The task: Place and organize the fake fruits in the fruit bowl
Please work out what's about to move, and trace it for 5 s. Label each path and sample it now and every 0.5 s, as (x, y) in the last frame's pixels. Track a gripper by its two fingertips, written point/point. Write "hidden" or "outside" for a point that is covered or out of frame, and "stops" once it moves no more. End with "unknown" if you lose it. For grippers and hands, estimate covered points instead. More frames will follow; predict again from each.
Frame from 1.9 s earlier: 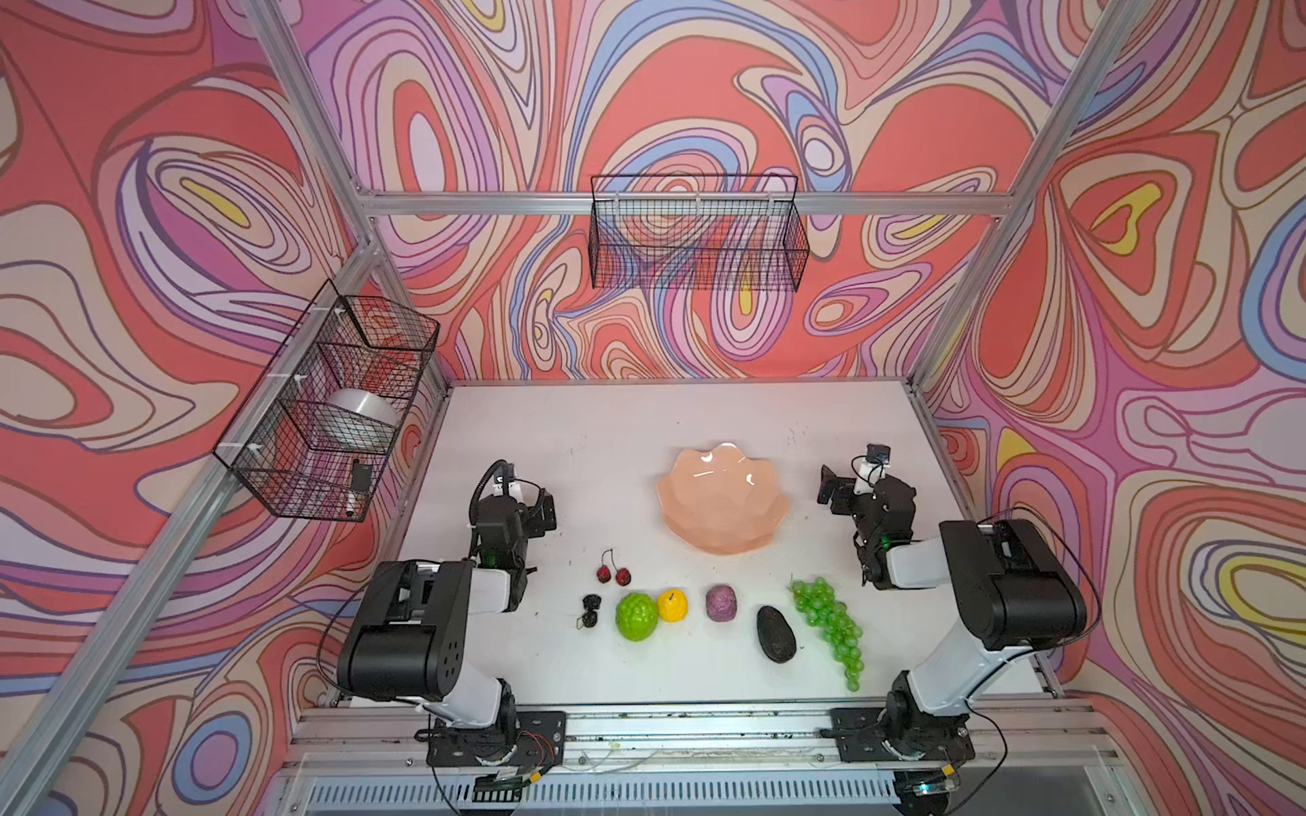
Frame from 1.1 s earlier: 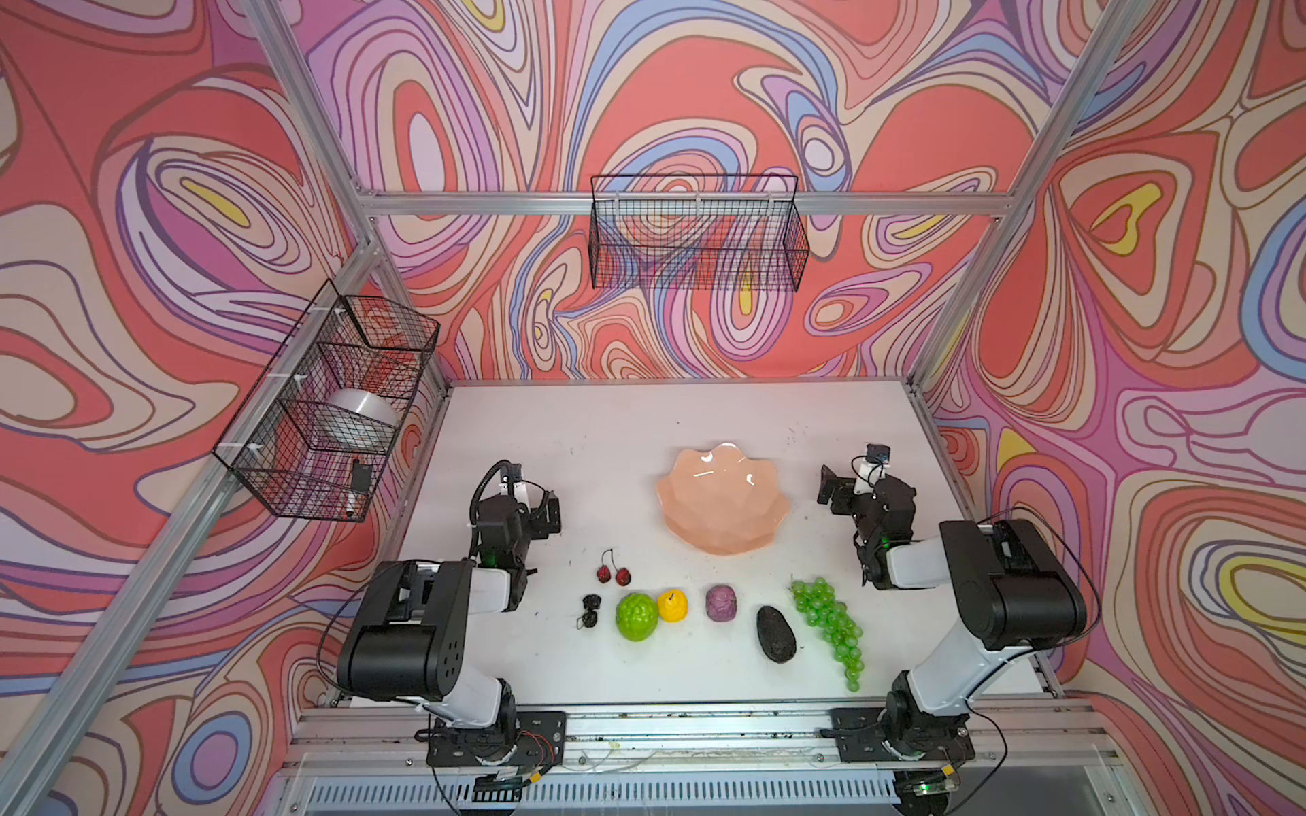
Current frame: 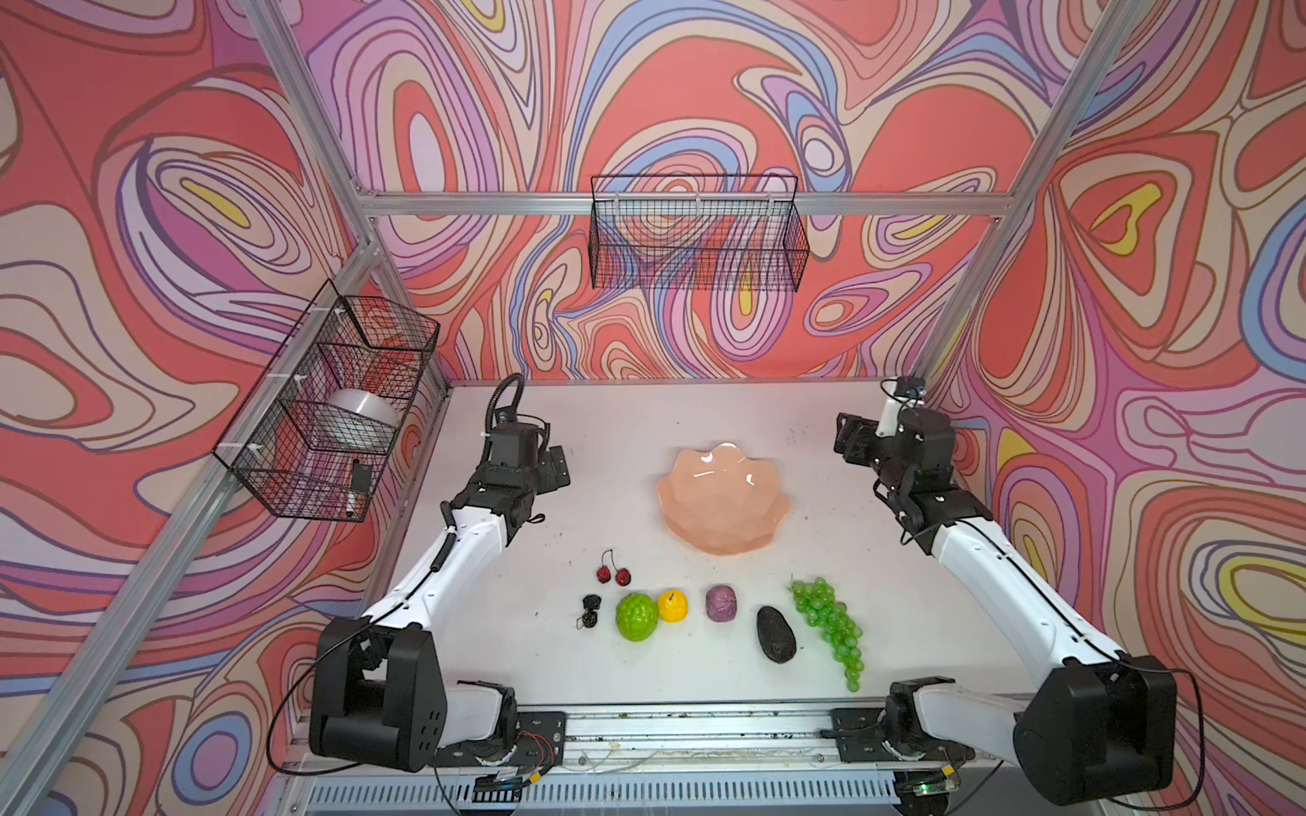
dark avocado: (776, 632) (776, 632) (776, 632) (776, 632) (774, 632) (772, 632) (748, 546) (736, 500) (728, 481) stops
robot's left gripper: (506, 470)/(556, 458) (542, 518)/(586, 505) (575, 568)/(619, 557) (578, 562)/(622, 551) (581, 551)/(626, 541) (583, 545)/(628, 536) (584, 533)/(629, 523) (578, 528)/(623, 517) (579, 531)/(625, 520) stops
robot's right gripper: (839, 417)/(877, 424) (794, 522)/(821, 521) (741, 592)/(774, 581) (753, 630)/(789, 621) (758, 645)/(793, 636) (755, 641)/(782, 634) (732, 564)/(760, 556) (725, 477)/(749, 466) (722, 492)/(741, 478) stops

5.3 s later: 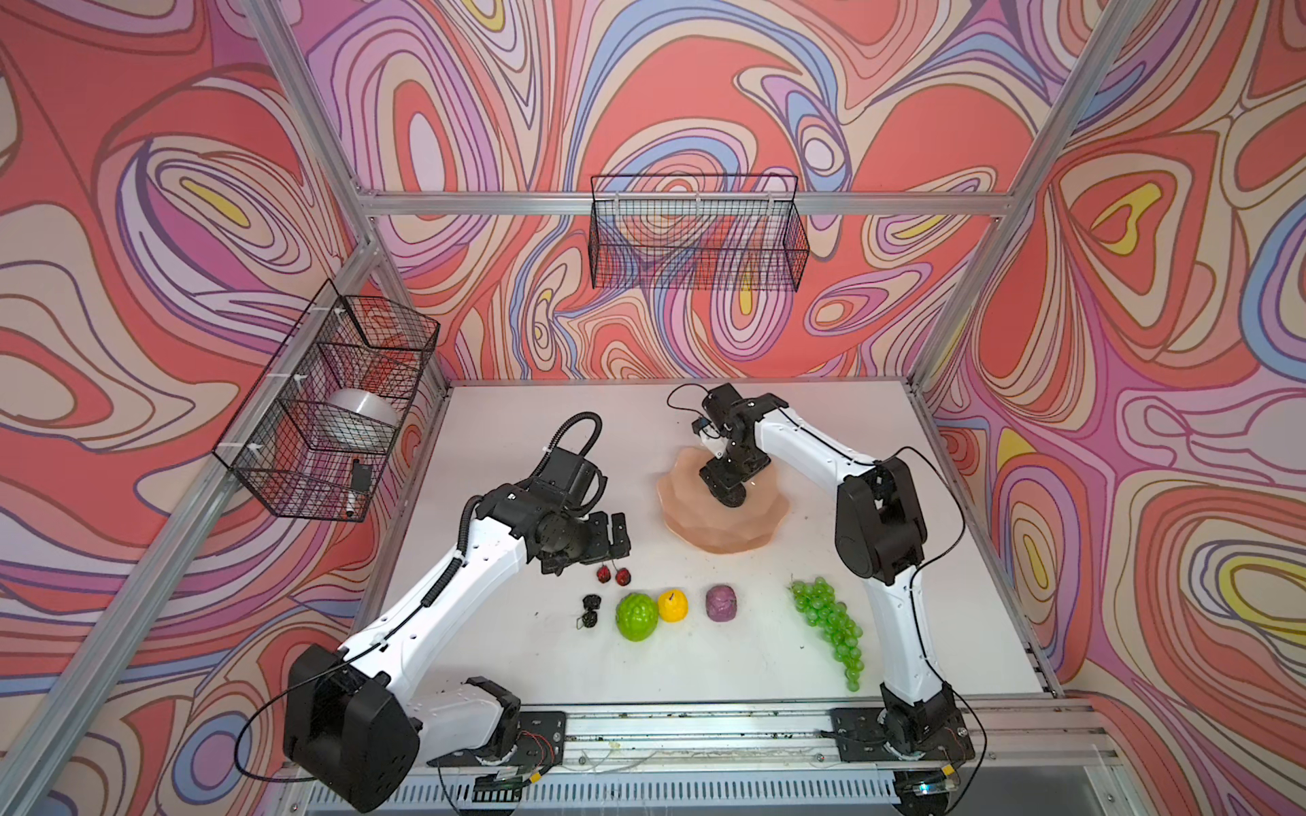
round green fruit: (637, 616) (637, 616) (637, 616) (635, 617) (632, 616) (651, 558) (687, 499) (698, 486) stops
robot's left gripper: (578, 559)/(629, 547) (596, 612)/(650, 608) (607, 618)/(659, 615) (610, 624)/(657, 622) (617, 626)/(649, 624) (628, 570)/(662, 567) (682, 498)/(711, 497) (687, 490)/(716, 488) (680, 491)/(708, 490) (684, 492)/(718, 490) (685, 484)/(726, 482)
robot's right gripper: (715, 493)/(744, 472) (717, 463)/(752, 444) (713, 473)/(747, 457) (712, 476)/(746, 461) (714, 476)/(748, 461) (724, 476)/(759, 463) (731, 479)/(767, 467) (733, 488)/(769, 476) stops

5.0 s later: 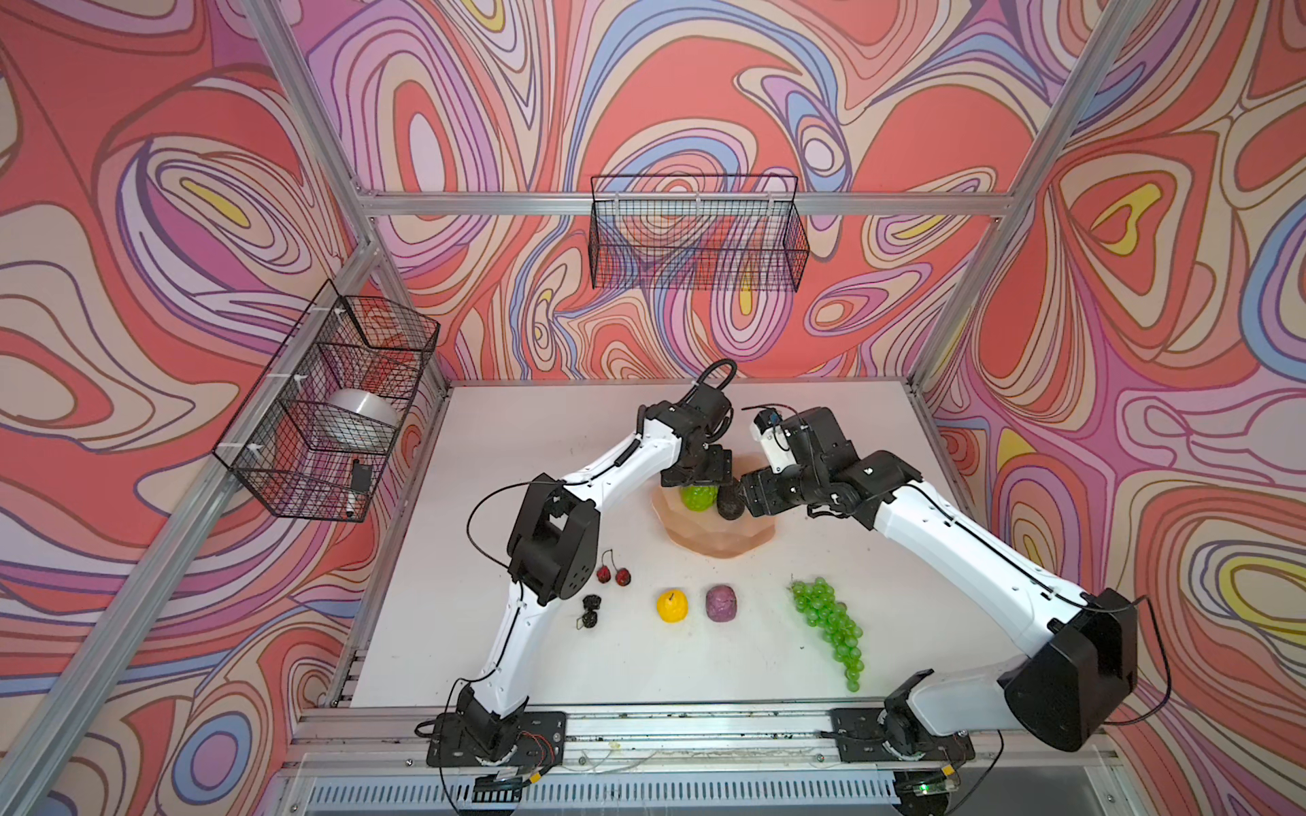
round purple fruit: (720, 602) (720, 602) (720, 602) (720, 602) (720, 602) (732, 543) (730, 526) (724, 525) stops
robot's left gripper: (685, 481)/(726, 480) (666, 484)/(710, 486) (626, 525)/(672, 527) (627, 522)/(673, 522) (626, 523)/(672, 524) (620, 518)/(666, 517) (609, 517)/(656, 514) (608, 517)/(655, 514) (607, 519)/(654, 515) (606, 526)/(653, 523) (622, 584)/(670, 587)
robot's right gripper: (737, 492)/(773, 479) (729, 537)/(764, 526) (712, 613)/(748, 600) (699, 610)/(730, 598) (705, 609)/(729, 598) (721, 540)/(743, 526) (724, 531)/(741, 514) (719, 530)/(734, 512) (718, 537)/(735, 516) (713, 527)/(737, 500) (727, 489)/(758, 471)

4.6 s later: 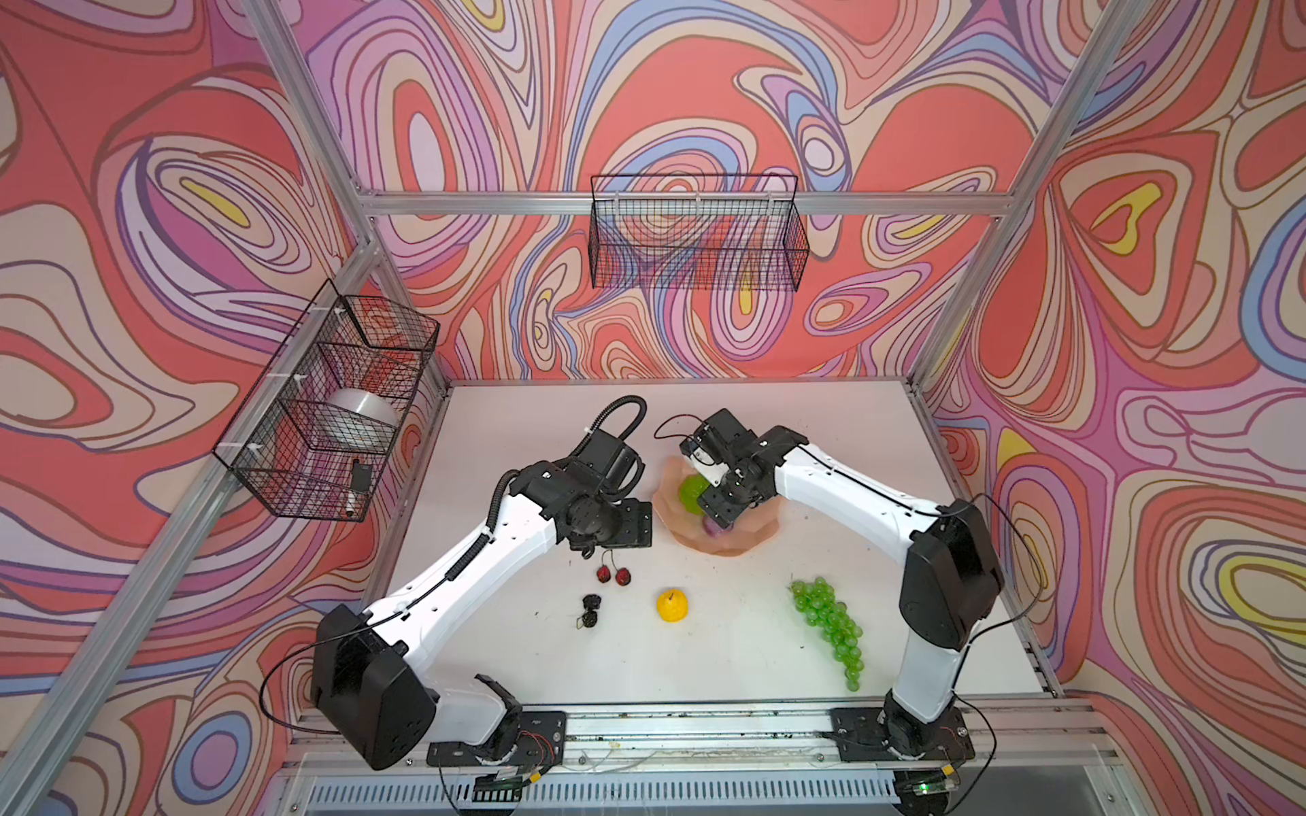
small yellow fruit: (671, 606) hidden (671, 606) (671, 606) (671, 606) (671, 599) (678, 556) (691, 523) stops
robot's left gripper: (605, 538)/(651, 535) (634, 602)/(682, 611) (643, 607)/(690, 618) (657, 605)/(693, 614) (660, 606)/(689, 613) (659, 603)/(688, 610) (663, 565)/(692, 570) (687, 515)/(714, 519) (682, 514)/(710, 518) (679, 516)/(712, 522) (676, 501)/(715, 507)
robot's right gripper: (712, 513)/(738, 487) (734, 490)/(767, 476) (728, 482)/(764, 471) (731, 480)/(766, 471) (731, 480)/(766, 471) (730, 479)/(765, 470) (731, 484)/(765, 475) (735, 483)/(770, 473) (762, 517)/(793, 510) (764, 553)/(792, 547) (764, 561)/(793, 557)

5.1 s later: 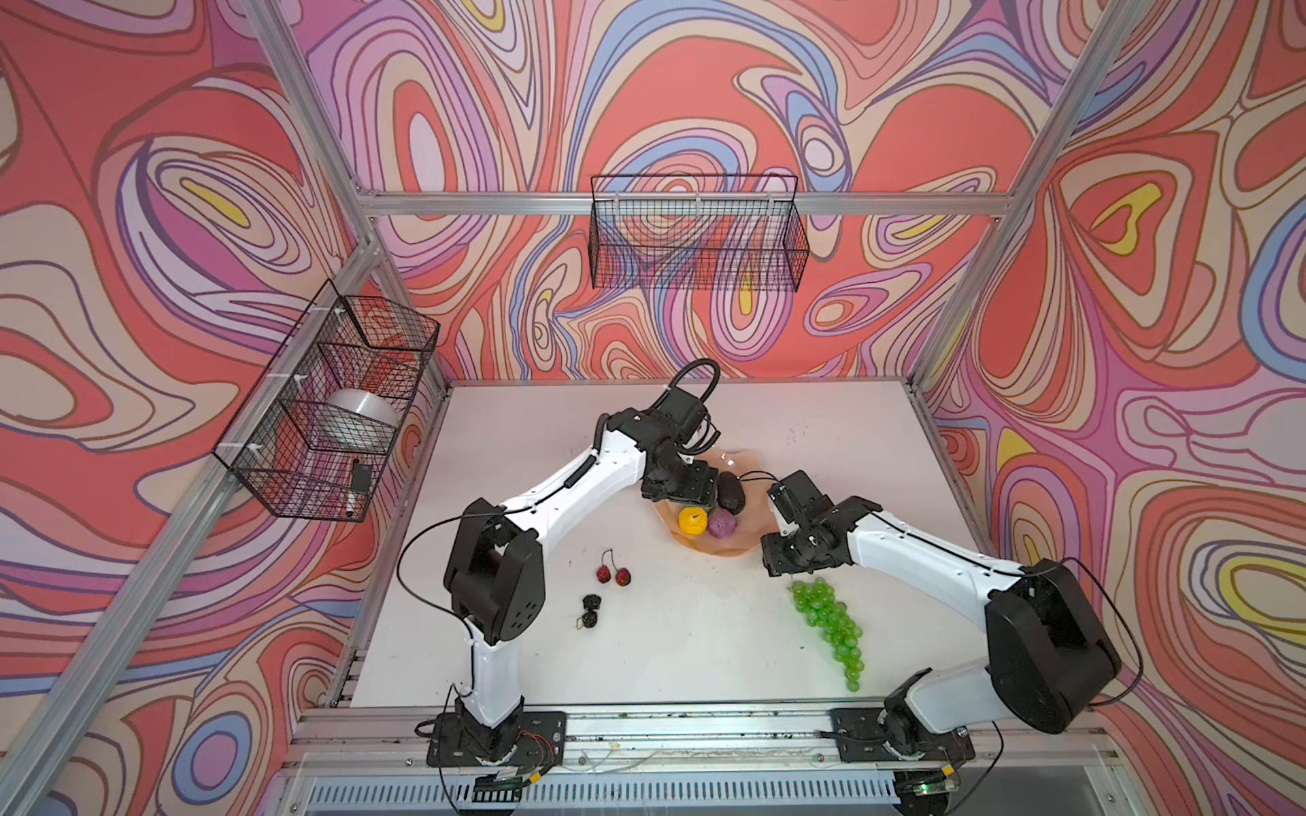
robot's left gripper: (676, 496)/(715, 501) (660, 491)/(701, 494) (652, 492)/(693, 493) (649, 495)/(690, 496) (645, 499)/(686, 499) (645, 503)/(686, 503) stops
robot's right gripper: (765, 562)/(793, 558) (772, 576)/(793, 574) (779, 576)/(784, 576) (780, 559)/(781, 559) (773, 562)/(795, 557) (774, 588)/(801, 581) (780, 591)/(794, 586) (773, 575)/(791, 569) (773, 581)/(786, 576) (777, 569)/(778, 568) (759, 588)/(788, 575)

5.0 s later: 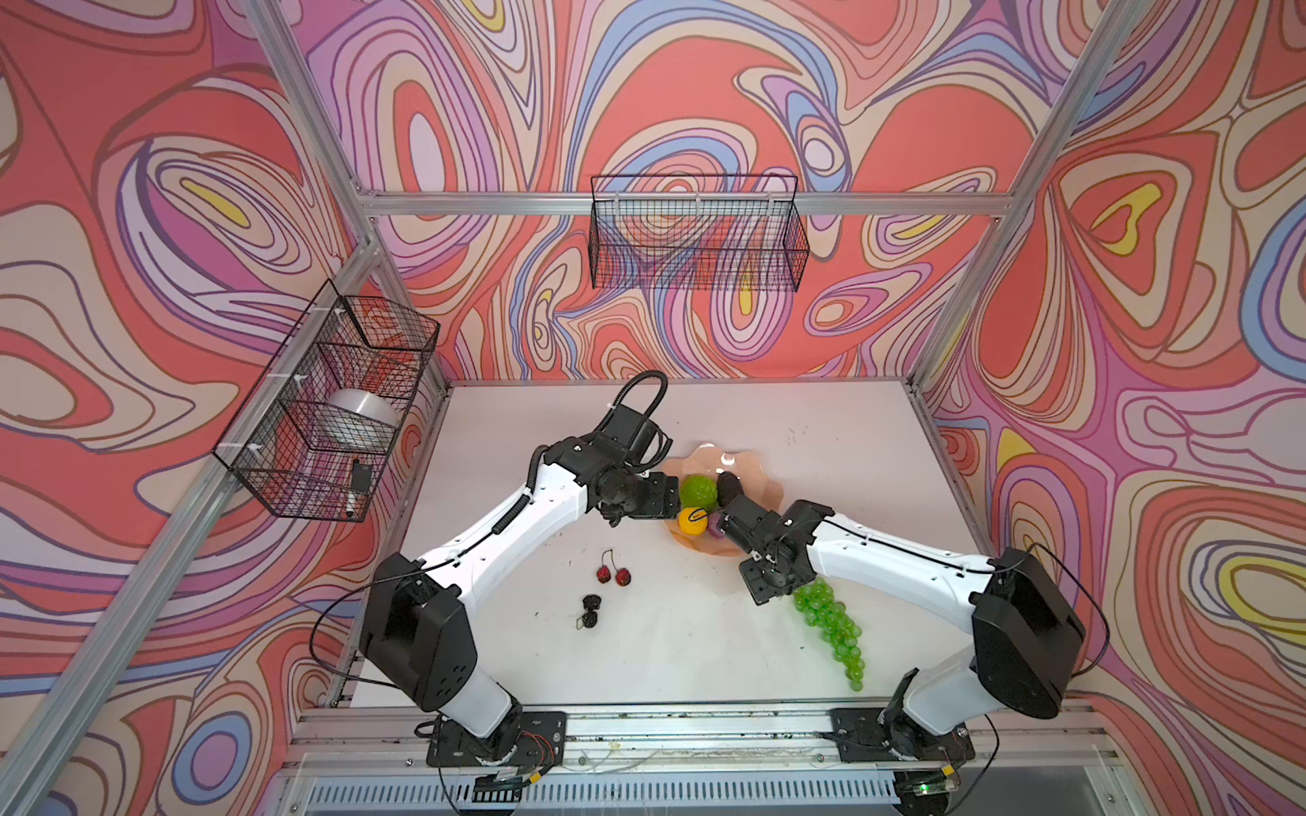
robot's right gripper: (759, 588)/(788, 575) (767, 602)/(796, 586) (774, 596)/(787, 589) (779, 589)/(781, 588) (775, 581)/(776, 580) (765, 595)/(791, 584) (761, 610)/(795, 592) (759, 593)/(789, 579) (766, 591)/(796, 584) (750, 599)/(775, 596) (756, 605)/(789, 610)

